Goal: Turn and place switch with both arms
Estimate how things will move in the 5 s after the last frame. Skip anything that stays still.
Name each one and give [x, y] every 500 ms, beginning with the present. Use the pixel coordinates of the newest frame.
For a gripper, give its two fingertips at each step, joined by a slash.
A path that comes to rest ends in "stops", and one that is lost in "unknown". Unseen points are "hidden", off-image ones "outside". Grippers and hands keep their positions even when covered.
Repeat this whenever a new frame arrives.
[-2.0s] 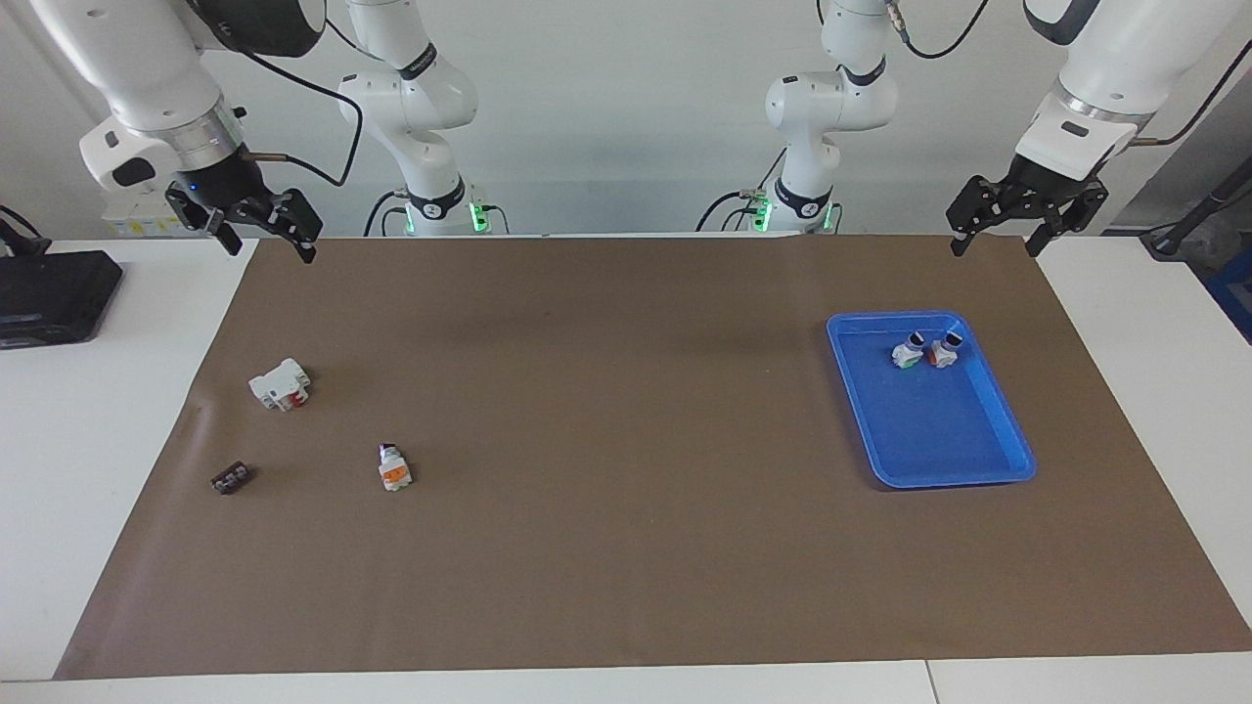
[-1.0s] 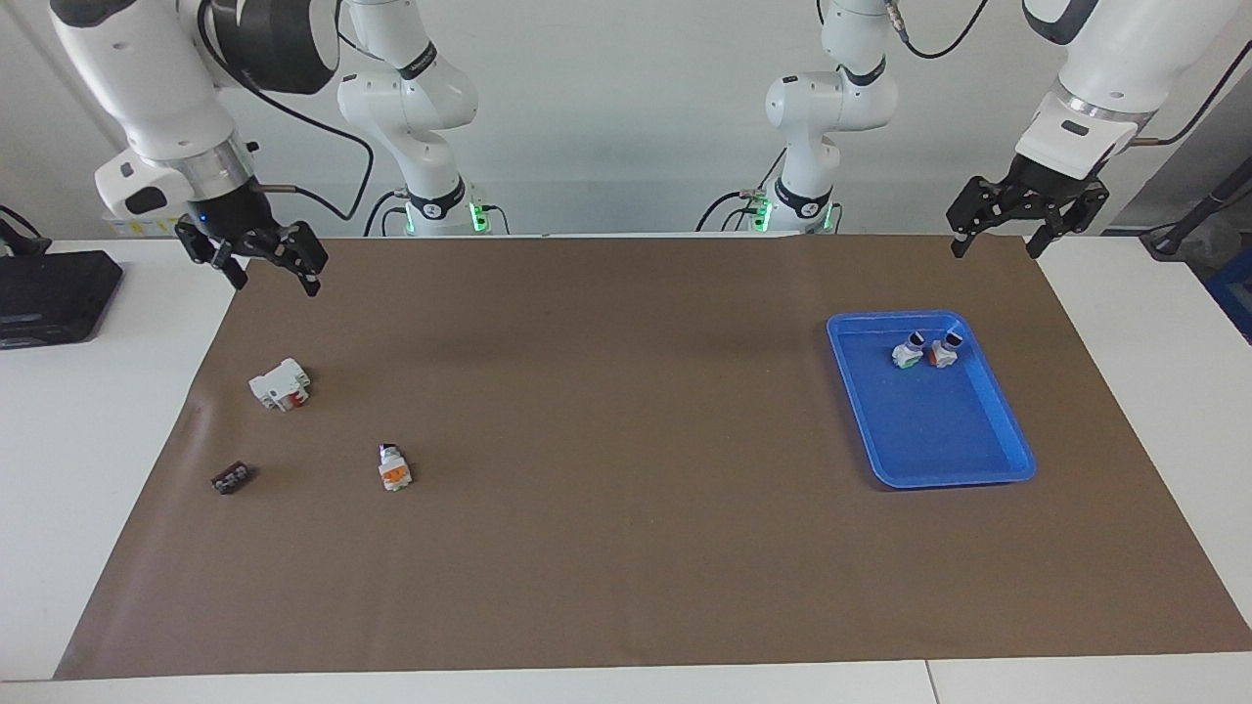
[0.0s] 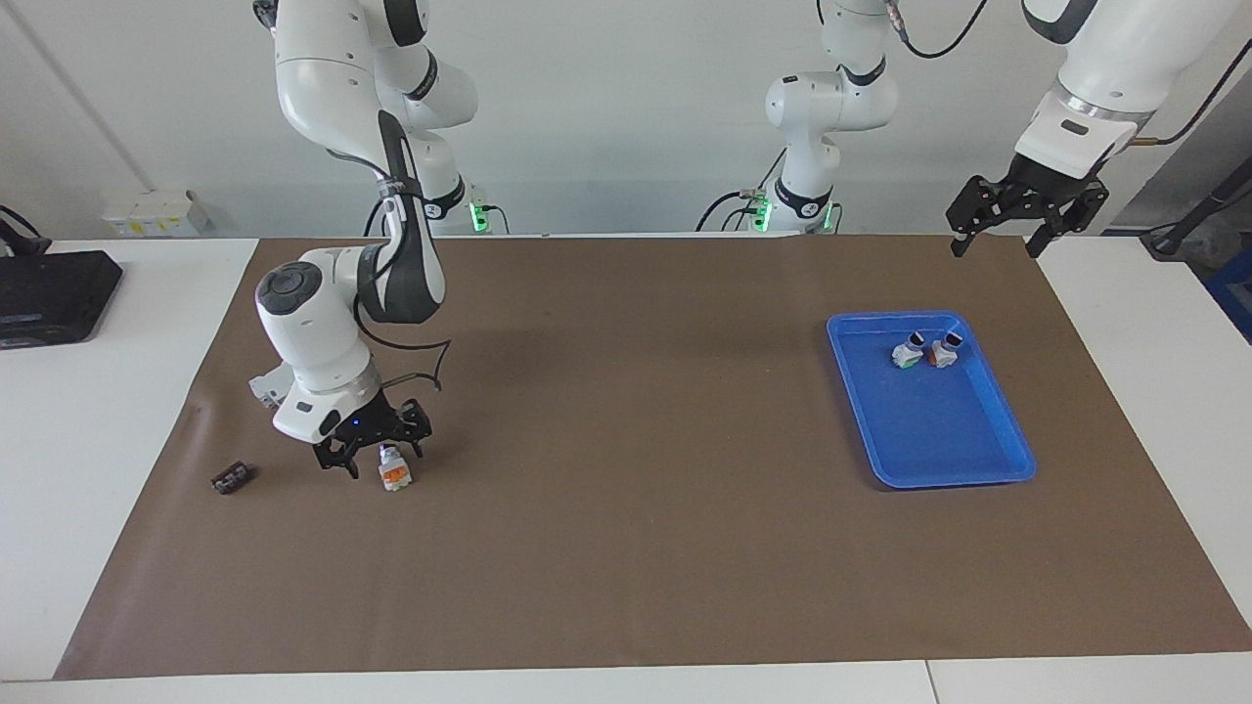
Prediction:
white and orange rotary switch: [393, 467] [393, 467] [393, 467] [399, 464] [458, 432] [583, 361] [691, 291] [751, 252] [770, 242] [778, 237] [781, 235]
robot's left gripper: [961, 251]/[1032, 251] [960, 252]/[1030, 252] [958, 252]/[1028, 252] [958, 252]/[1028, 251] [957, 251]/[1027, 251] [952, 254]/[1020, 254] [916, 254]/[974, 258] [895, 243]/[928, 250] [900, 230]/[911, 236] [880, 222]/[887, 228] [836, 204]/[844, 209]
robot's right gripper: [358, 474]/[416, 455] [367, 494]/[422, 468] [374, 493]/[418, 473] [388, 487]/[412, 478] [442, 452]/[466, 454] [560, 376]/[578, 389] [680, 295]/[693, 311] [758, 250]/[770, 266] [761, 248]/[772, 265] stops

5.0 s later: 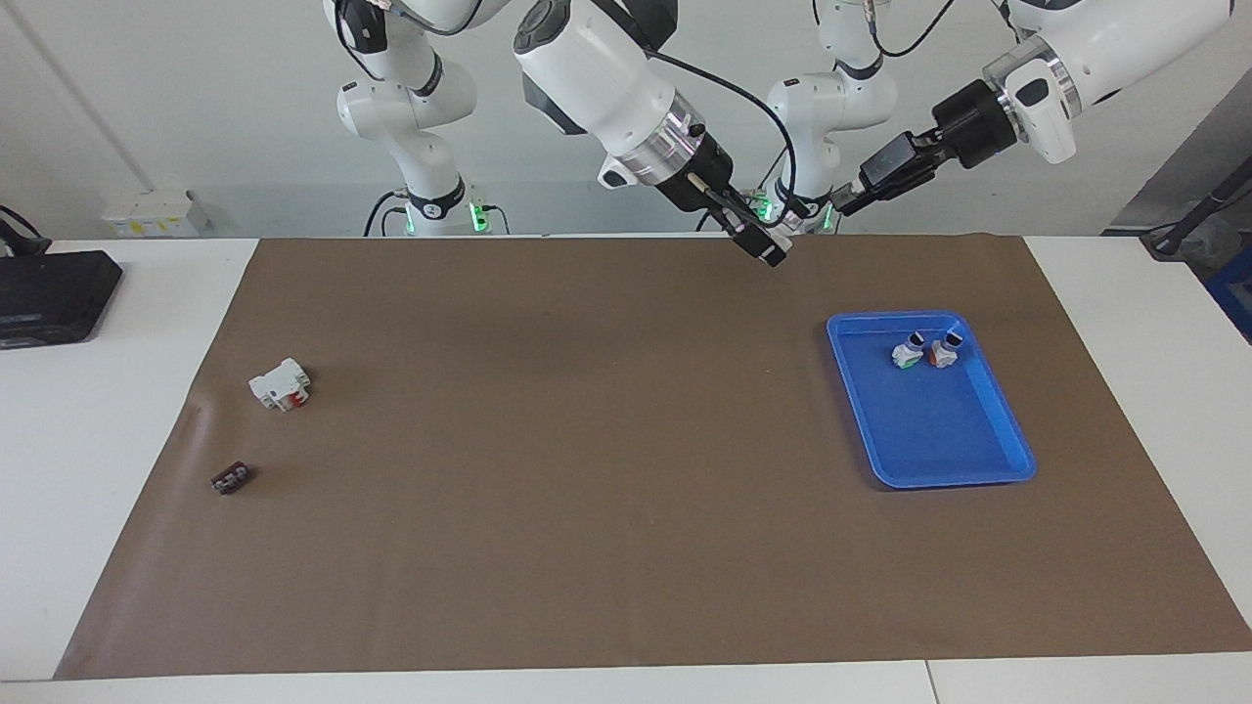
robot's left gripper: [837, 205]/[845, 210] [828, 170]/[836, 177] [809, 178]/[816, 184] [821, 201]/[828, 205] [806, 207]/[814, 209] [800, 209]/[807, 211] [800, 211]/[804, 212] [800, 213]/[803, 214] [799, 216]/[801, 216] stops

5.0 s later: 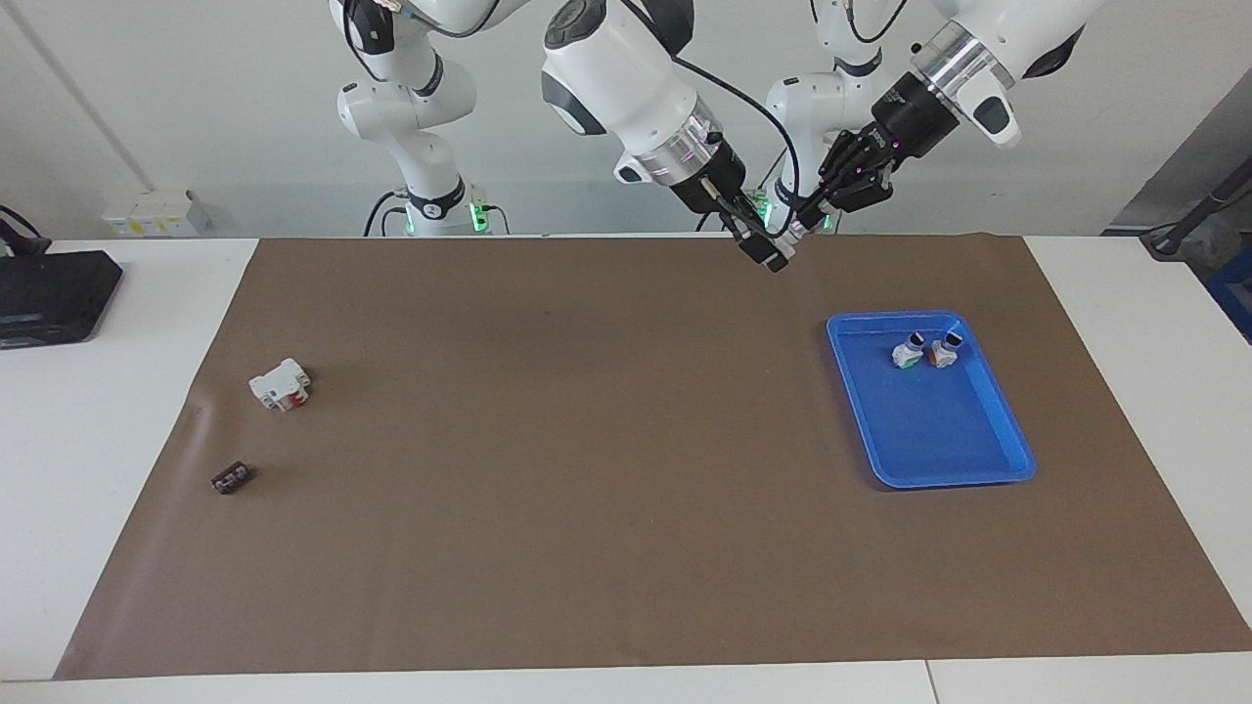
white and orange rotary switch: [785, 241] [785, 242] [785, 242] [785, 242] [785, 242] [799, 264] [819, 280] [874, 304] [901, 336] [895, 384] [889, 380]
robot's left gripper: [806, 222]/[804, 217] [805, 225]/[802, 219] [804, 226]/[800, 221] [806, 227]/[800, 221] [807, 227]/[801, 221] [826, 249]/[820, 244] [850, 266]/[845, 260] [905, 288]/[901, 283] [922, 332]/[920, 327] [913, 377]/[914, 373] [902, 372]/[906, 370]
robot's right gripper: [771, 249]/[781, 266] [770, 251]/[779, 268] [767, 251]/[777, 269] [767, 251]/[777, 268] [767, 251]/[777, 268] [749, 209]/[770, 237] [577, 266]/[624, 281] [396, 328]/[463, 337] [272, 288]/[345, 303] [221, 271]/[294, 284] [243, 273]/[311, 282]

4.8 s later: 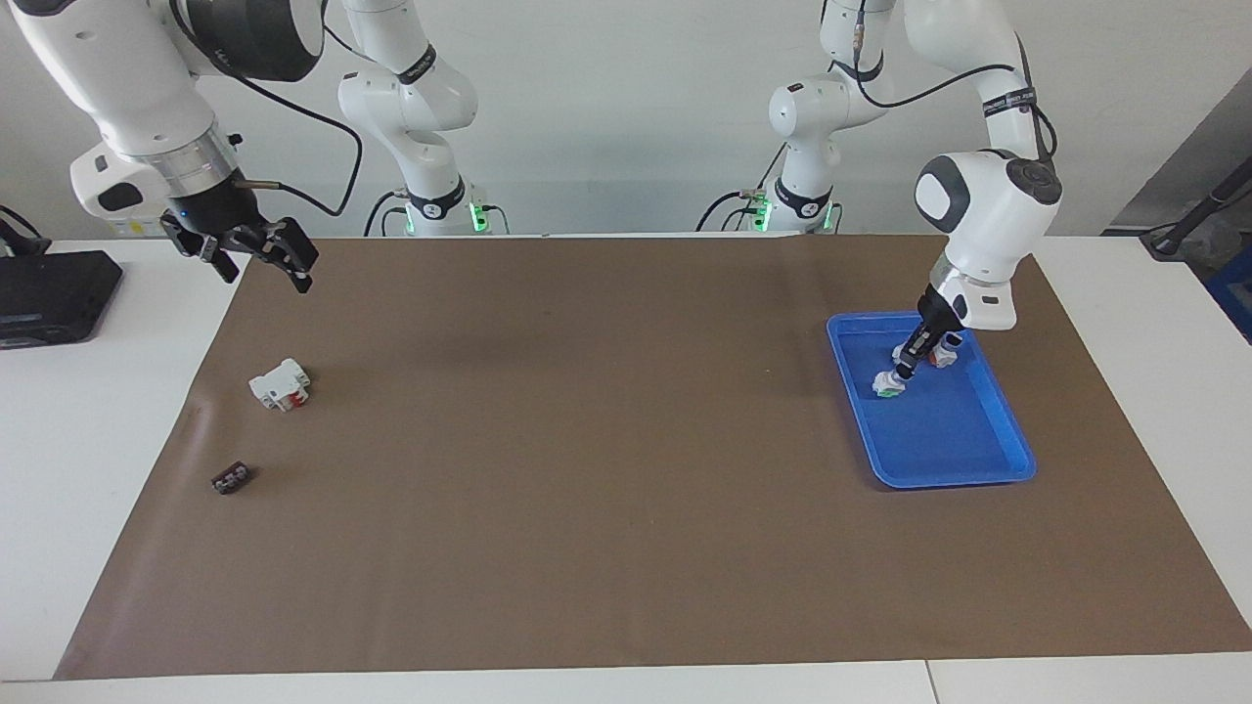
robot's left gripper: [904, 373]/[908, 370] [900, 369]/[905, 368] [898, 363]/[904, 362] [901, 356]/[907, 356] [903, 355]/[909, 355] [895, 356]/[930, 355] [917, 353]/[957, 353] [930, 308]/[974, 311] [935, 254]/[1002, 257] [931, 257]/[998, 260] [931, 265]/[999, 268]
robot's right gripper: [239, 276]/[307, 286] [243, 268]/[311, 278] [247, 268]/[316, 277] [245, 270]/[315, 276] [249, 269]/[320, 275] [250, 262]/[321, 267] stops

